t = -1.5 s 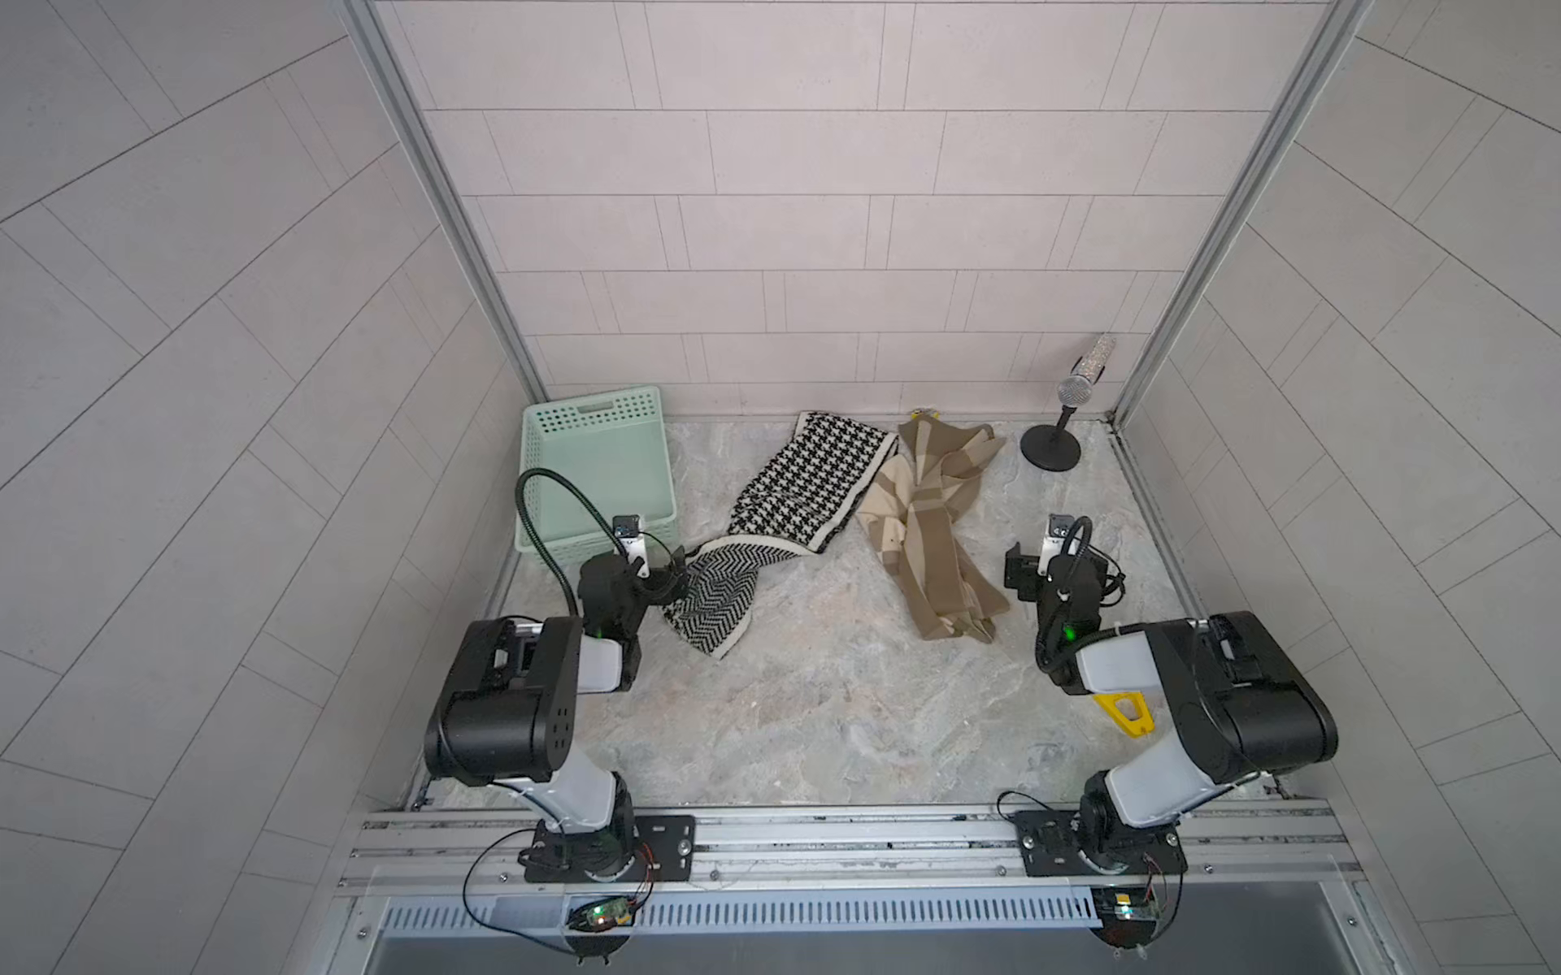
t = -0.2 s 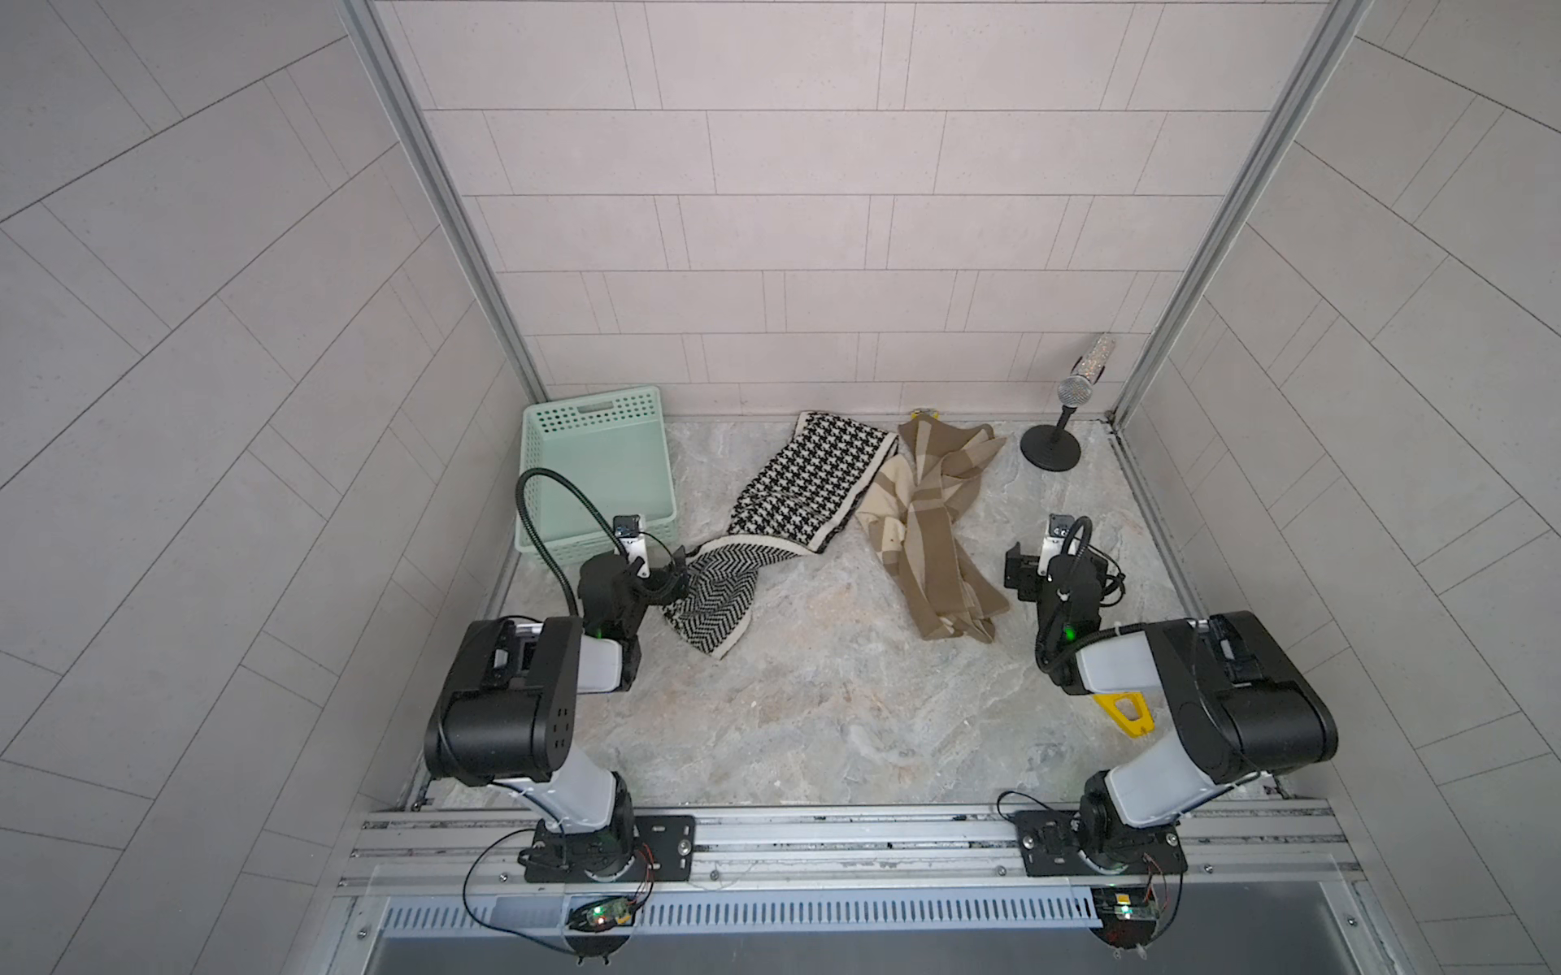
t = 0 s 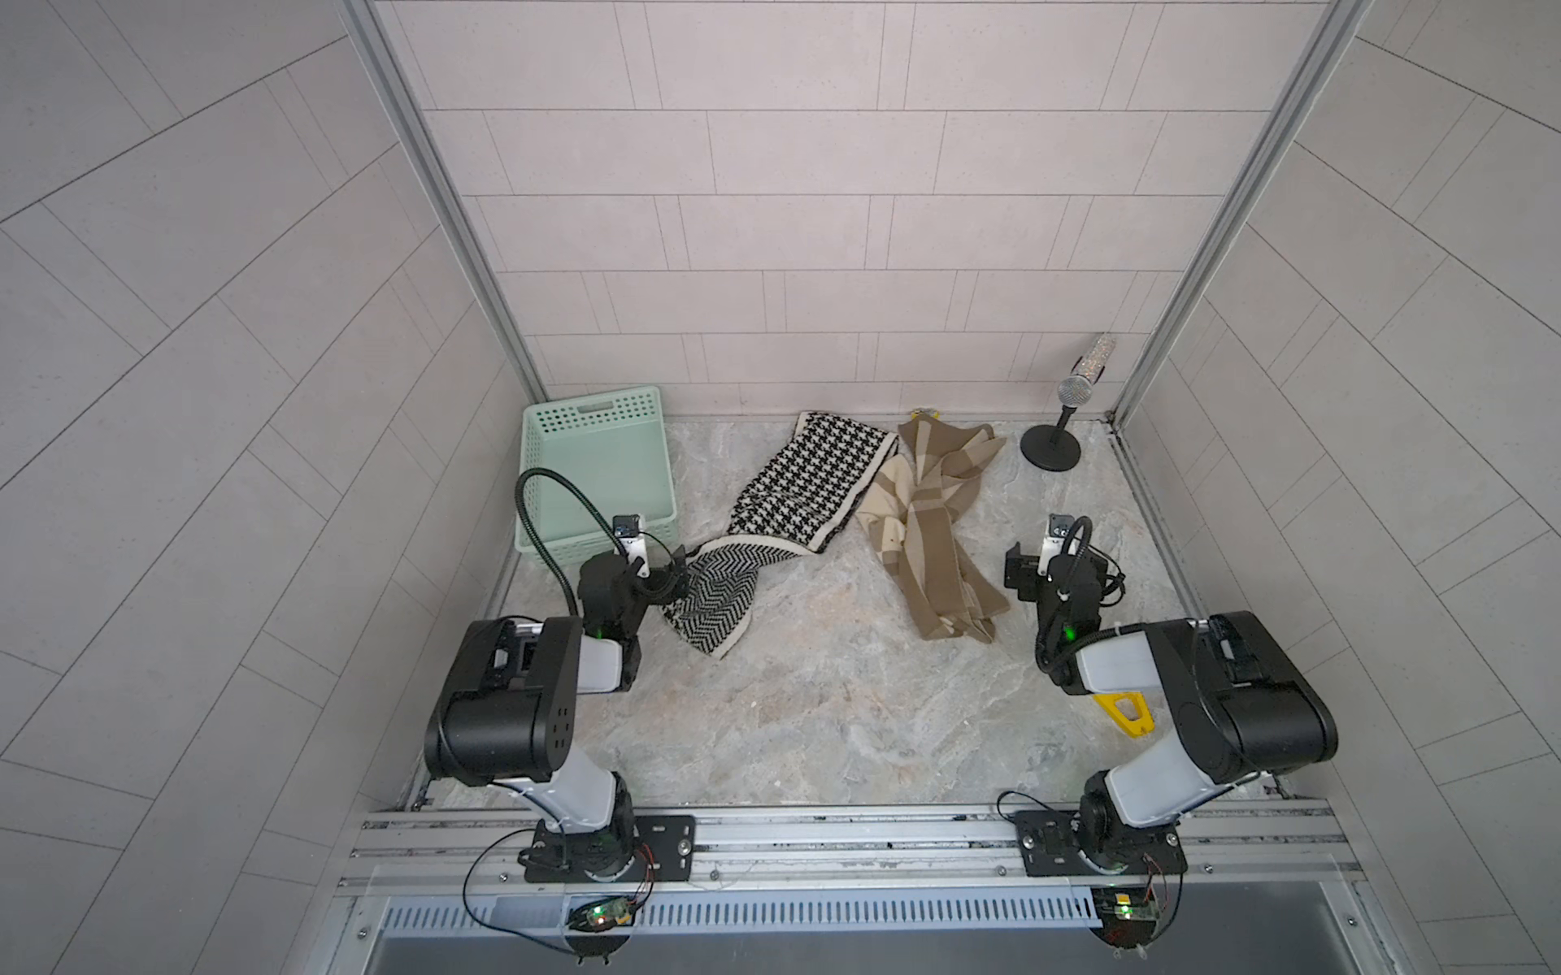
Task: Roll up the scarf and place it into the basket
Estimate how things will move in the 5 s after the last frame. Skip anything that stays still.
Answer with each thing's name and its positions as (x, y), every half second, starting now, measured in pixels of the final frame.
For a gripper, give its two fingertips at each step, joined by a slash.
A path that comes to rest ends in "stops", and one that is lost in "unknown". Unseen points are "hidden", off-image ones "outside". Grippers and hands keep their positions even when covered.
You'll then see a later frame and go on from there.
brown plaid scarf: (932, 522) (932, 522) (932, 522) (932, 522) (932, 522) (932, 522) (929, 519) (924, 514) (919, 509) (907, 507) (899, 506)
left gripper: (680, 553)/(688, 575) (745, 539)/(746, 563) (809, 524)/(805, 550) (831, 509)/(828, 533) (804, 491)/(809, 512) (819, 488)/(817, 511) (817, 491)/(811, 518) (794, 493)/(790, 524) (775, 502)/(775, 534) (806, 601)/(832, 611) (824, 587)/(838, 605)
right gripper: (1015, 546)/(1007, 573) (1018, 548)/(1012, 576) (1022, 550)/(1017, 579) (1013, 555)/(1009, 585) (989, 563)/(986, 594) (964, 565)/(962, 592) (949, 562)/(947, 584) (937, 558)/(938, 574) (925, 550)/(927, 562) (899, 498)/(902, 510) (925, 480)/(927, 493)

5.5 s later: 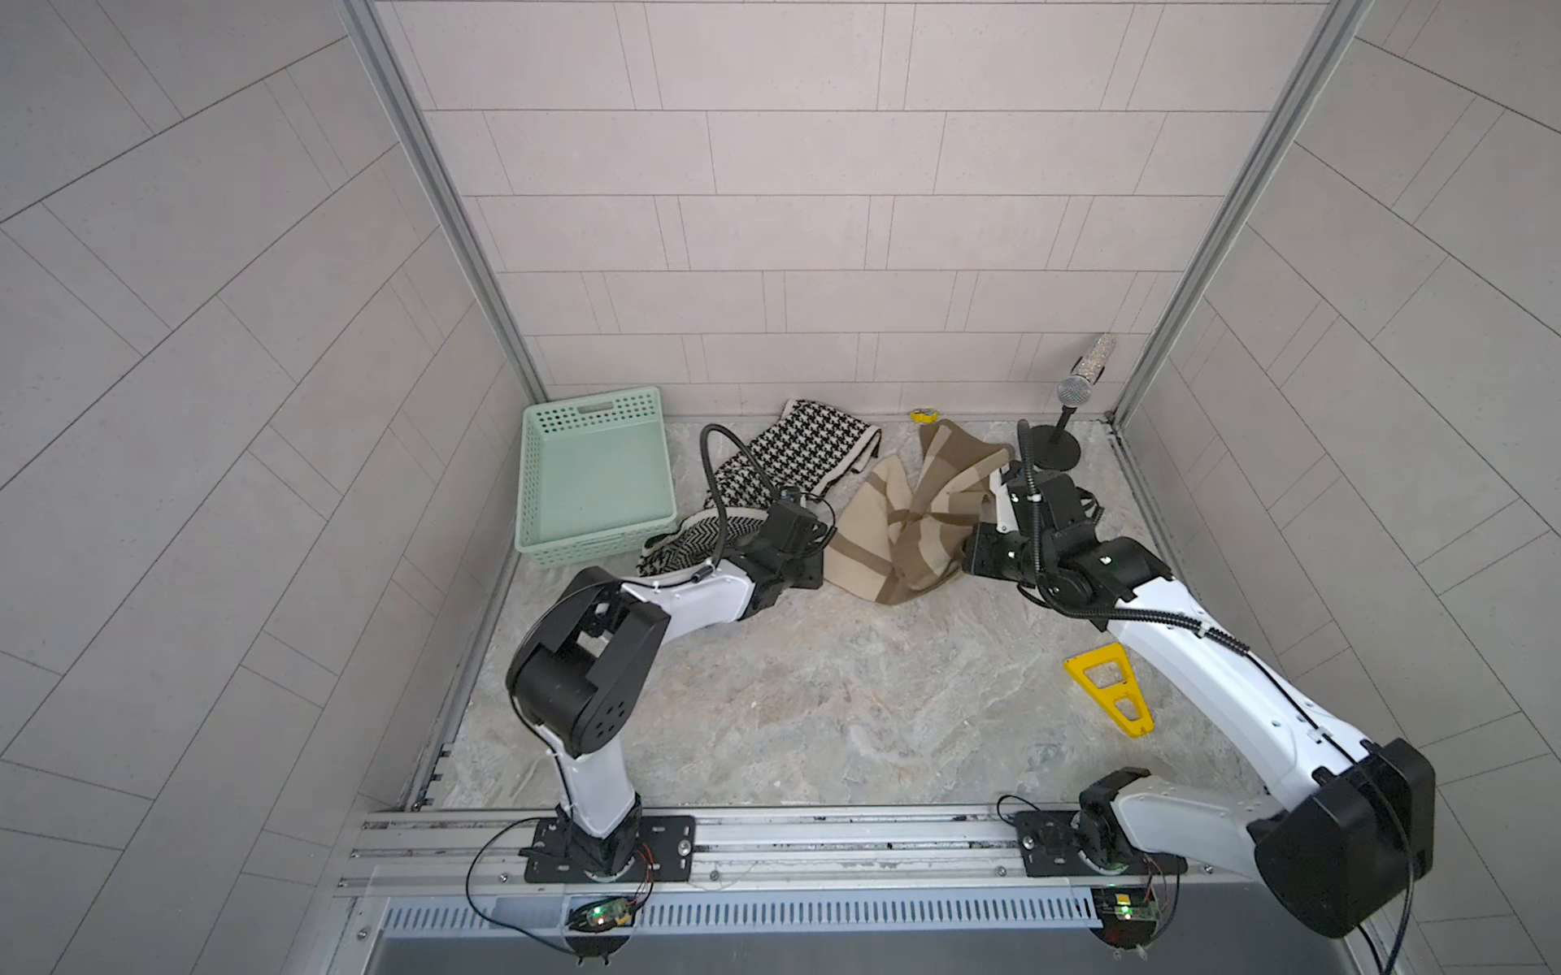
brown plaid scarf: (912, 519) (917, 519) (879, 560) (840, 576) (824, 578) (822, 578) (822, 578) (823, 578) (831, 571) (845, 539) (839, 506)
left gripper: (822, 551)/(824, 573) (842, 563)/(842, 573) (764, 555)/(768, 565) (694, 569)/(699, 579) (670, 577)/(677, 583) (678, 574)/(683, 579) (682, 571)/(687, 576) (683, 569)/(688, 574) (667, 559)/(672, 565) (590, 533)/(595, 543) (576, 492)/(581, 502)
right gripper: (968, 546)/(963, 568) (973, 551)/(971, 573) (969, 580)/(967, 602) (1009, 539)/(1004, 563) (1006, 506)/(1001, 530) (979, 488)/(978, 511) (972, 484)/(972, 504) (970, 489)/(973, 501) (1001, 491)/(1004, 501) (1087, 467)/(1092, 477) (1094, 464)/(1099, 474)

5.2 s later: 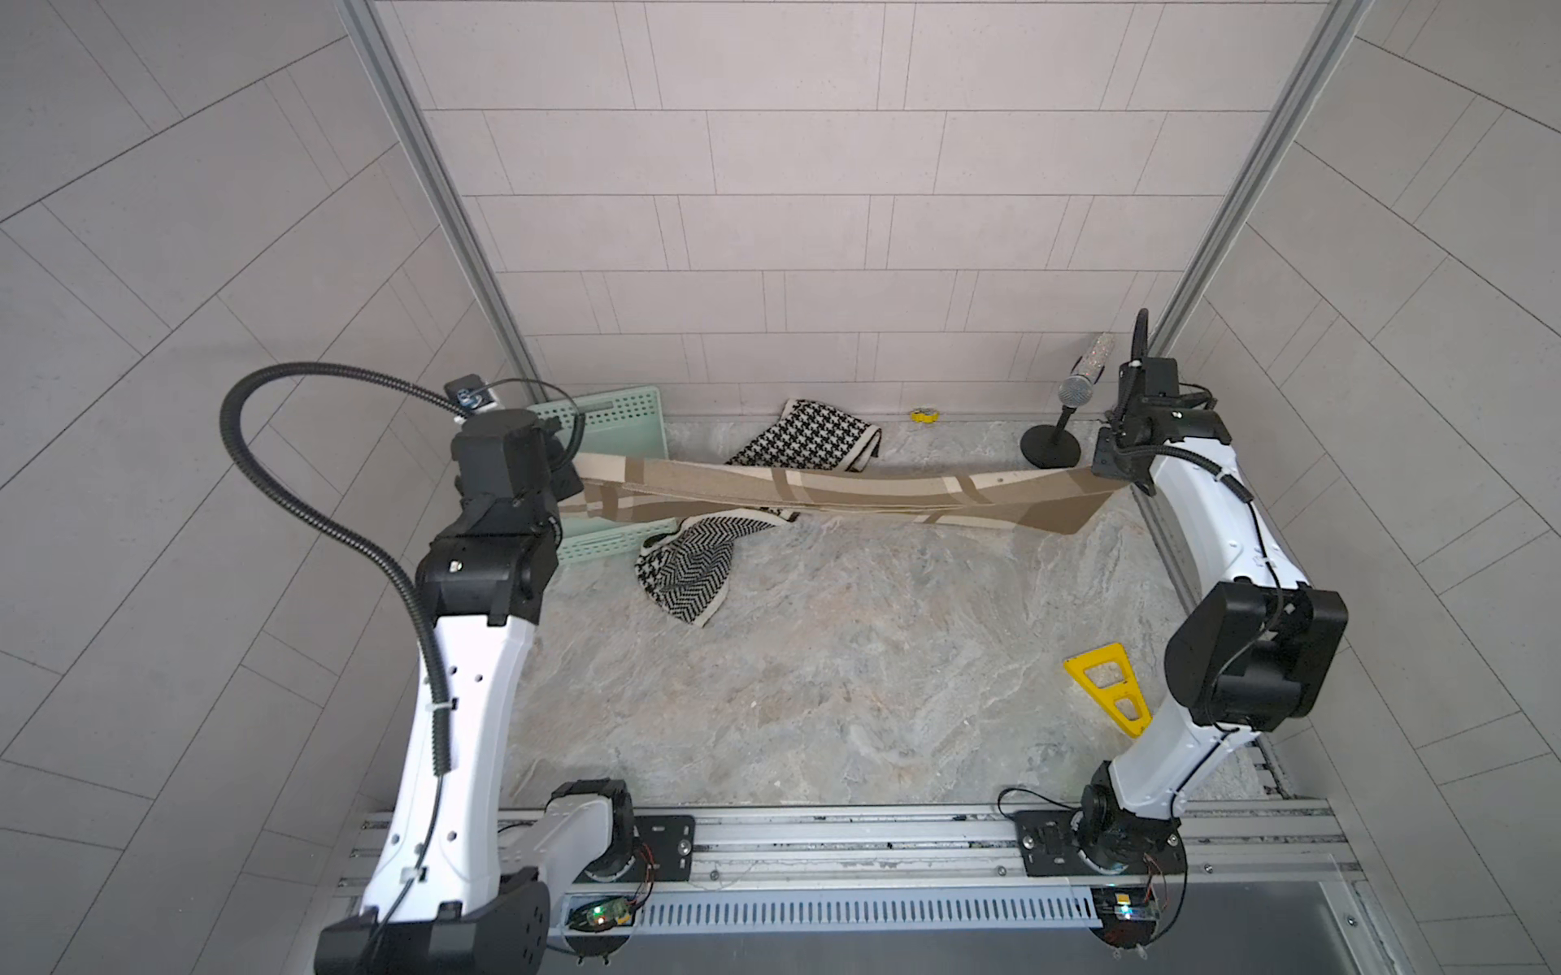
brown plaid scarf: (837, 492) (839, 581) (852, 605) (876, 605) (911, 601) (933, 602) (929, 600) (909, 601) (878, 602) stops
left gripper: (571, 475)/(576, 485) (581, 615)/(586, 624) (622, 634)/(627, 643) (739, 595)/(742, 605) (926, 575)/(929, 584) (974, 615)/(977, 624) (897, 616)/(895, 630) (828, 601)/(824, 616) (797, 584)/(794, 596) (811, 602)/(808, 614) (814, 603)/(812, 615)
right gripper: (1098, 463)/(1103, 473) (1081, 566)/(1086, 576) (1074, 564)/(1074, 580) (1071, 539)/(1066, 561) (1068, 532)/(1064, 555) (1050, 551)/(1049, 574) (1005, 589)/(1008, 607) (955, 617)/(958, 632) (916, 594)/(915, 610) (908, 528)/(905, 545) (890, 525)/(889, 541)

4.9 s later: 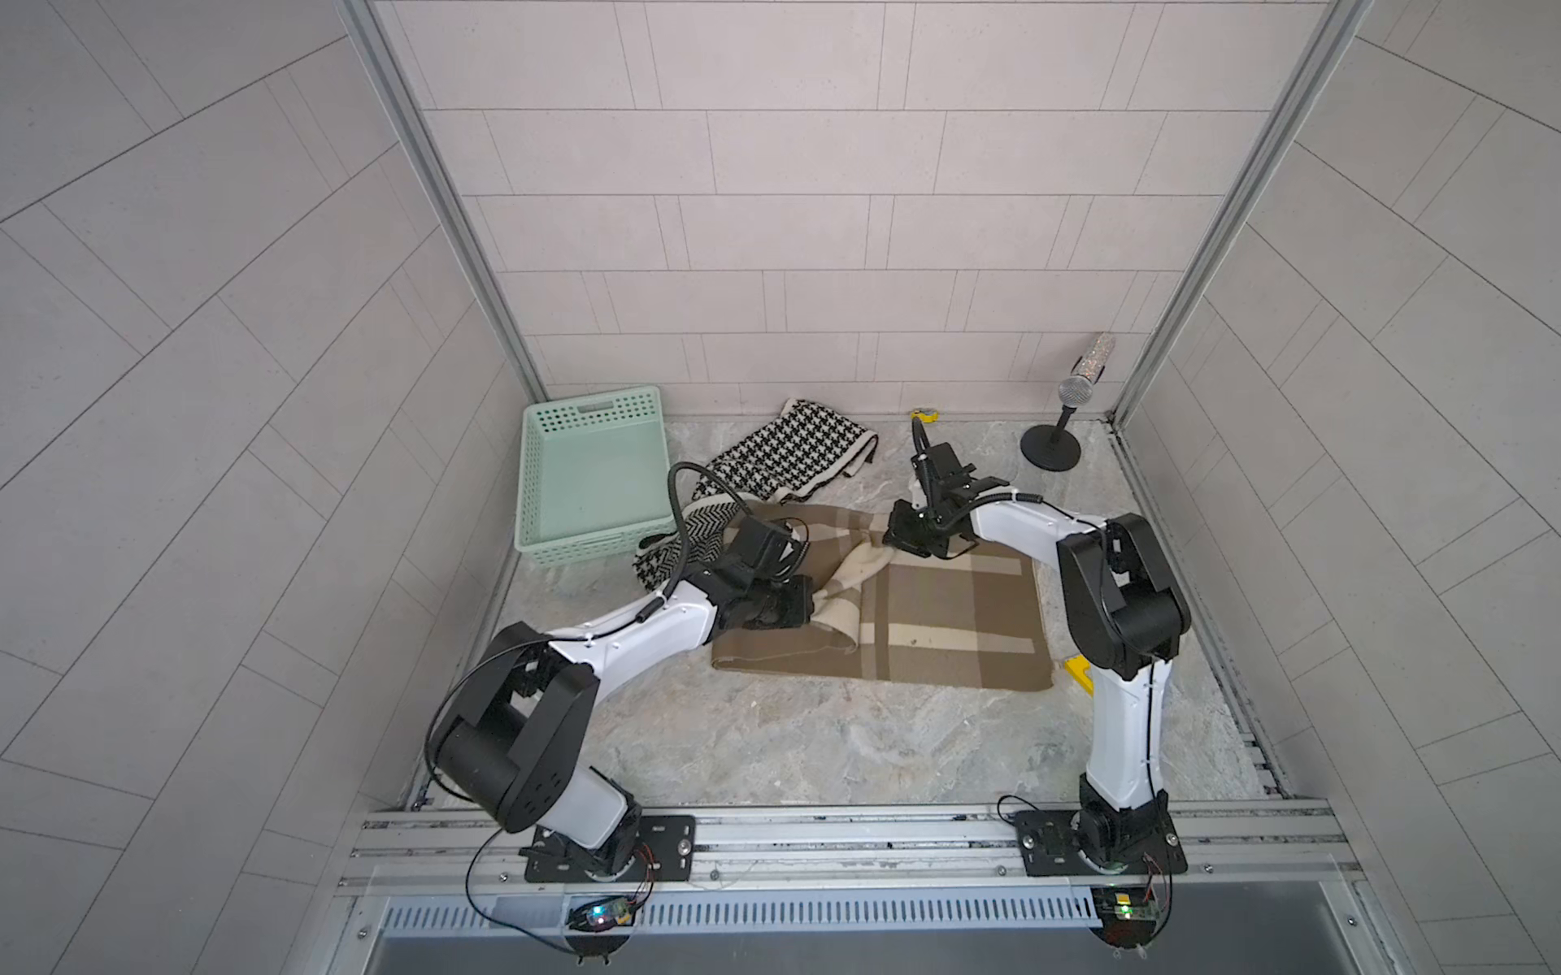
brown plaid scarf: (878, 602) (886, 603) (902, 604) (914, 604) (922, 604) (926, 601) (931, 600) (932, 600) (932, 600) (932, 600) (907, 595)
left gripper: (812, 602)/(810, 614) (849, 610)/(846, 619) (912, 616)/(907, 625) (950, 631)/(945, 641) (971, 631)/(966, 641) (1004, 641)/(998, 651) (1057, 678)/(1047, 687) (989, 633)/(970, 651) (864, 553)/(851, 573) (832, 538)/(821, 548) (786, 577)/(780, 586)
right gripper: (890, 526)/(888, 544) (913, 511)/(916, 521) (963, 489)/(966, 499) (994, 492)/(996, 502) (1010, 495)/(1013, 505) (1026, 502)/(1029, 512) (1035, 522)/(1040, 531) (1055, 537)/(1058, 559) (1042, 591)/(1044, 613) (1034, 639)/(1038, 656) (1017, 596)/(1022, 607)

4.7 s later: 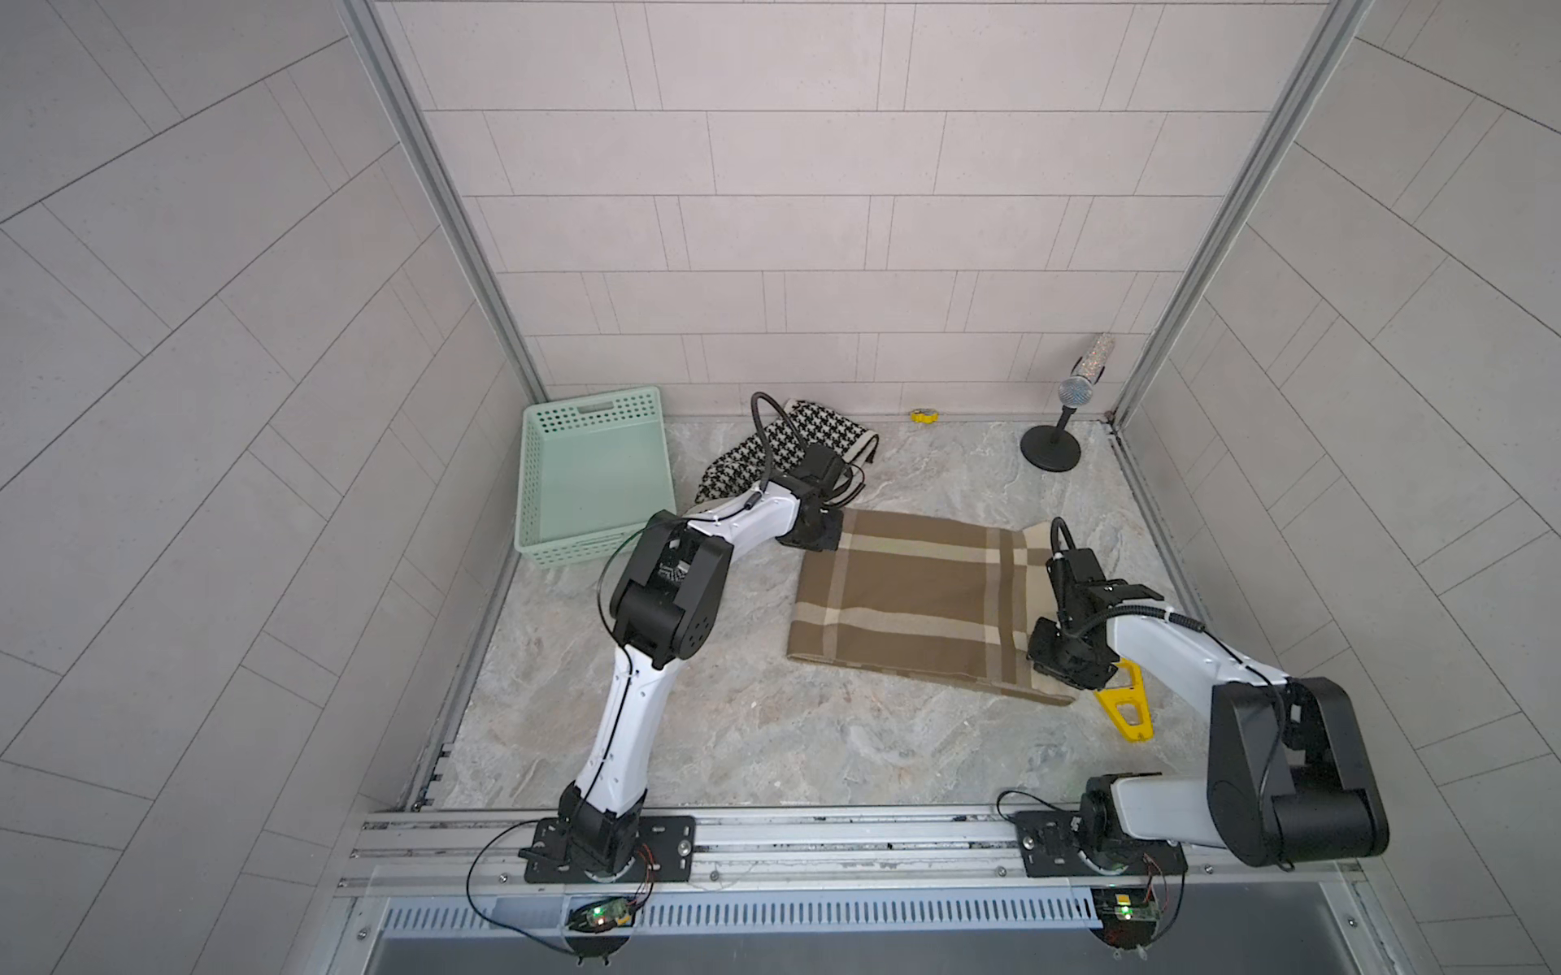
brown plaid scarf: (932, 600) (895, 592) (891, 588) (888, 585) stops
left gripper: (832, 541)/(824, 548) (763, 595)/(758, 604) (757, 597)/(752, 607) (752, 600)/(747, 609) (756, 601)/(751, 610) (754, 605)/(749, 615) (743, 611)/(738, 621) (750, 601)/(745, 611) (770, 581)/(764, 592) (782, 573)/(774, 583) (783, 573)/(776, 583)
right gripper: (1032, 648)/(1037, 661) (1010, 570)/(1015, 580) (965, 604)/(975, 623) (905, 647)/(920, 672) (808, 716)/(822, 732) (811, 732)/(824, 744) (815, 743)/(825, 753) (829, 728)/(840, 740) (841, 695)/(849, 707) (852, 670)/(862, 688) (809, 699)/(829, 724)

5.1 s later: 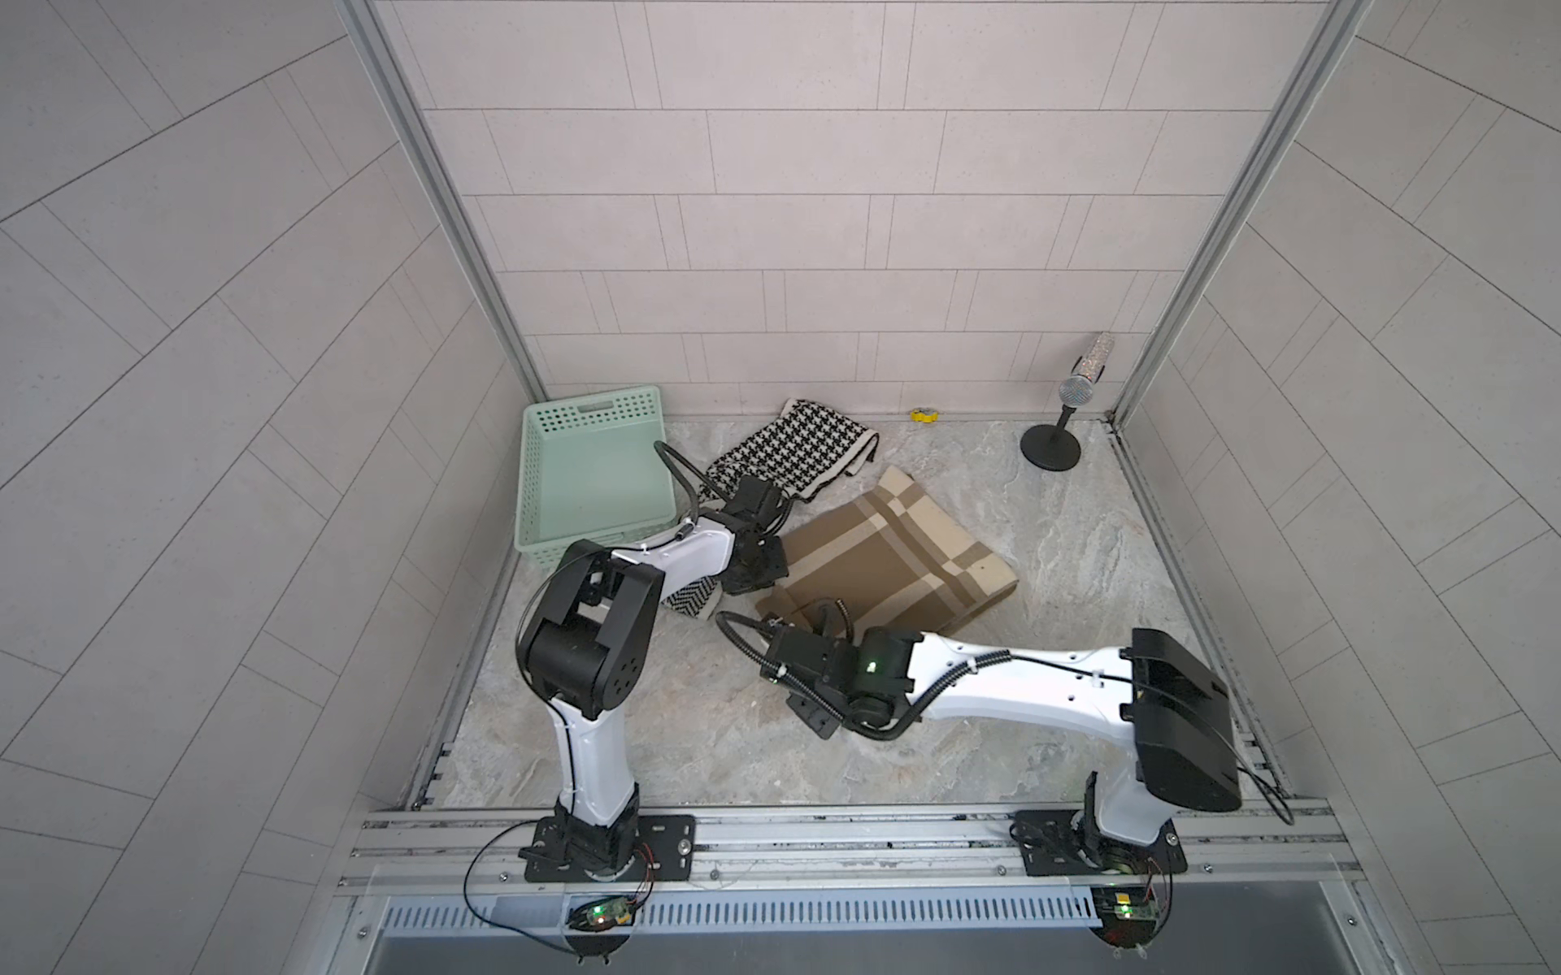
right gripper: (798, 707)/(820, 734) (798, 707)/(812, 719) (820, 714)/(832, 726) (855, 685)/(865, 698) (860, 678)/(870, 690) (857, 680)/(867, 692) (866, 670)/(878, 688) (816, 691)/(832, 711) (815, 689)/(831, 708) (831, 678)/(845, 698) (846, 668)/(859, 687)

